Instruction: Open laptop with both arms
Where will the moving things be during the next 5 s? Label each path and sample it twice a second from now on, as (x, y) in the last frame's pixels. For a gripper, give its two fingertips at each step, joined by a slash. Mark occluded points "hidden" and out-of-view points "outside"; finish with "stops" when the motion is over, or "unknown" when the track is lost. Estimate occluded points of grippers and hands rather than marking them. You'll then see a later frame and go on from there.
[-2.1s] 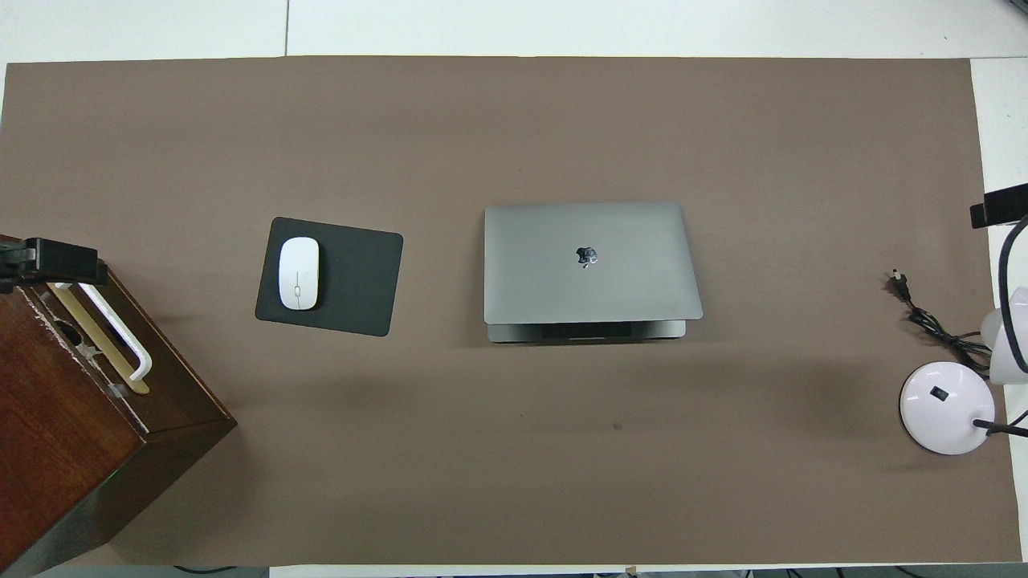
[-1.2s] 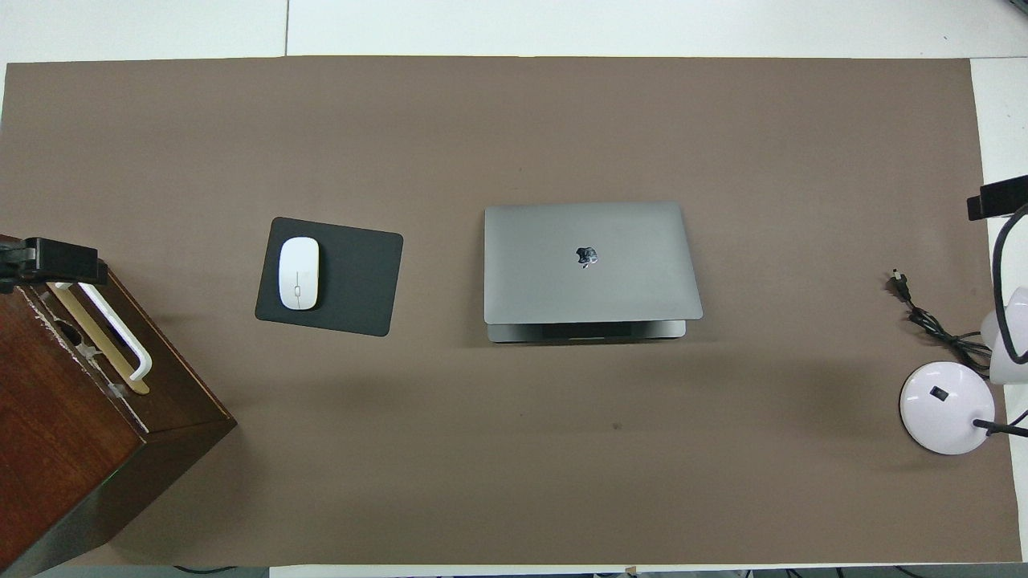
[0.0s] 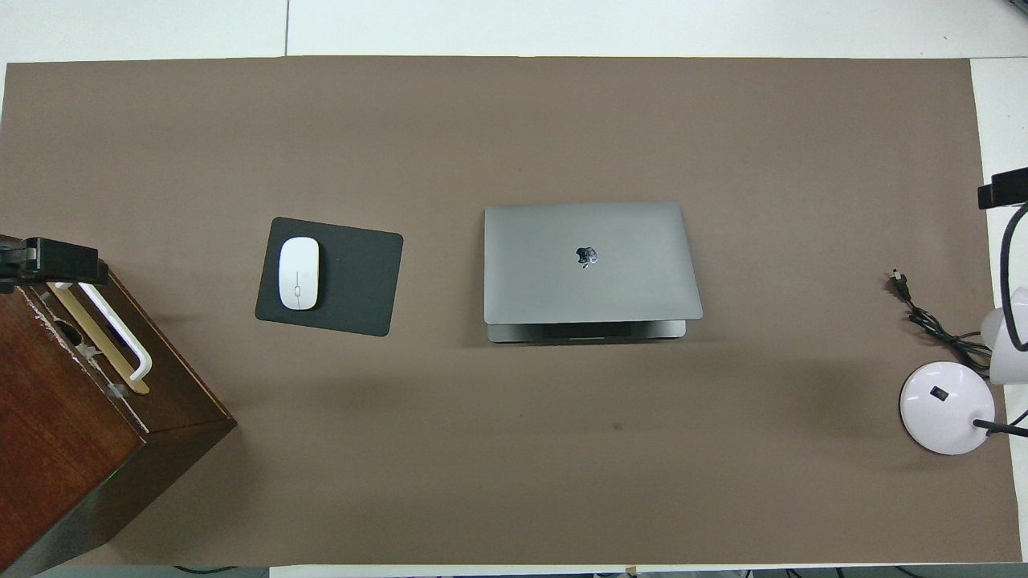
robot's left gripper: (97, 273)/(8, 282) (95, 266)/(6, 275) (101, 262)/(11, 272) (92, 262)/(55, 267) (99, 260)/(98, 260) (176, 264)/(175, 264) (255, 302)/(255, 302) (316, 333)/(315, 333) (372, 351)/(372, 351) (421, 347)/(421, 347) (454, 351)/(454, 351)
robot's right gripper: outside/(989, 184) outside/(988, 187) outside/(946, 207) (987, 225)/(909, 230) (930, 263)/(867, 271) (915, 299)/(861, 304) (880, 336)/(839, 336) (858, 365)/(835, 352) (815, 406)/(819, 365) (778, 419)/(785, 367) (716, 403)/(715, 350)

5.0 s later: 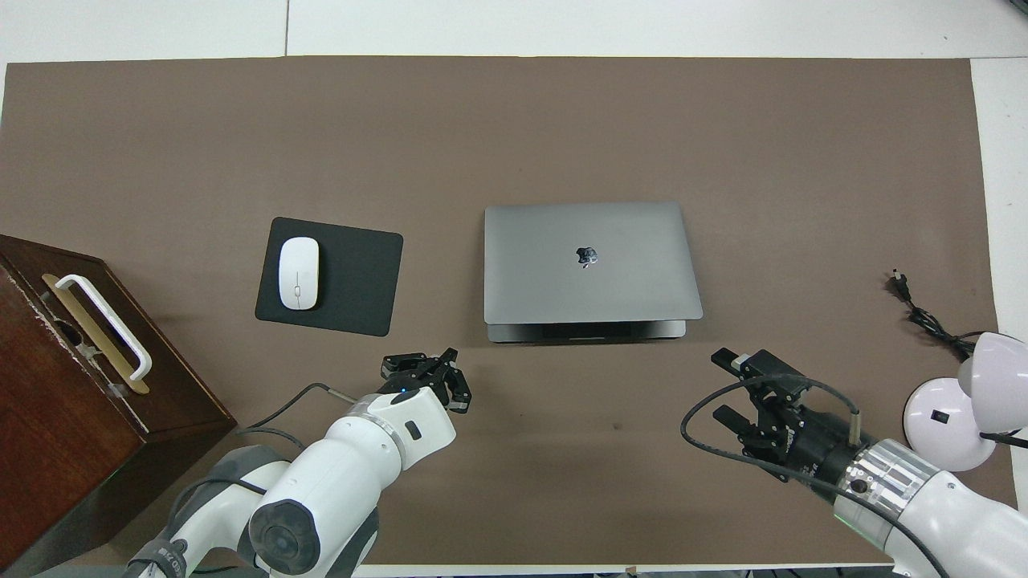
robot's left gripper: (454, 351)/(454, 351) (476, 355)/(476, 355) (482, 346)/(481, 346) (493, 332)/(493, 331) (502, 322)/(501, 321) stops
robot's right gripper: (716, 403)/(715, 350) (688, 389)/(688, 339) (688, 385)/(686, 337) (682, 381)/(679, 334) (670, 361)/(666, 312) (658, 347)/(651, 298) (652, 328)/(644, 280) (645, 308)/(637, 259) (635, 280)/(629, 228) (632, 246)/(626, 194) (650, 213)/(646, 159)

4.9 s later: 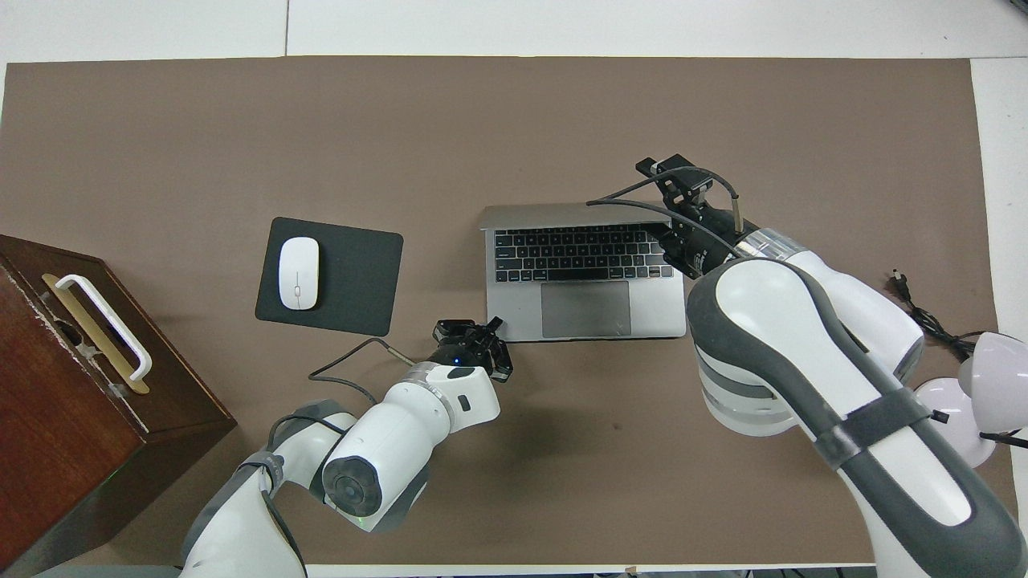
grey laptop: (589, 271) (588, 266) (588, 254) (588, 245) stops
robot's left gripper: (498, 319)/(498, 319) (498, 319)/(498, 319) (498, 319)/(498, 319) (498, 319)/(498, 319) (498, 319)/(498, 319) (498, 319)/(498, 319) (498, 319)/(498, 319) (500, 317)/(500, 317) (511, 304)/(510, 304) (512, 301)/(512, 301) (496, 291)/(496, 291)
robot's right gripper: (646, 221)/(640, 168) (653, 195)/(650, 140) (655, 176)/(653, 120) (657, 162)/(654, 106) (657, 151)/(655, 94) (656, 142)/(654, 83) (655, 123)/(657, 60) (697, 104)/(686, 44) (781, 133)/(741, 95) (852, 138)/(789, 125) (942, 108)/(862, 131)

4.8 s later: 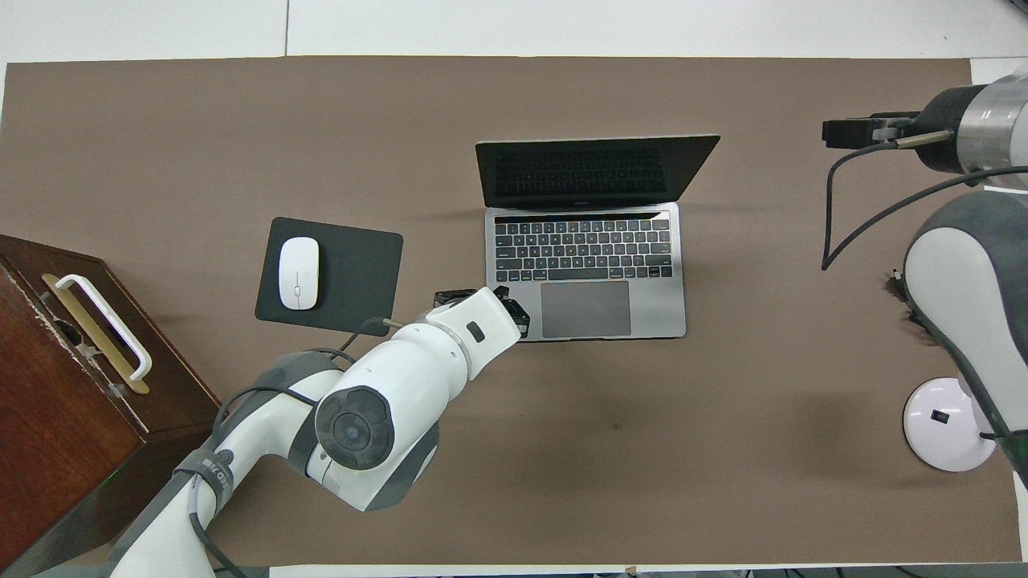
robot's left gripper: (504, 290)/(504, 290) (475, 287)/(475, 286) (413, 275)/(412, 274) (292, 281)/(291, 281) (200, 283)/(165, 281) (141, 275)/(60, 279) (81, 267)/outside (82, 257)/outside (99, 257)/(14, 266) stops
robot's right gripper: (905, 122)/(830, 129) (1009, 86)/(929, 140) outside/(970, 129) outside/(1014, 129) outside/(998, 159) outside/(955, 168) outside/(943, 162) outside/(945, 159) outside/(947, 165) outside/(953, 174) outside/(953, 178)

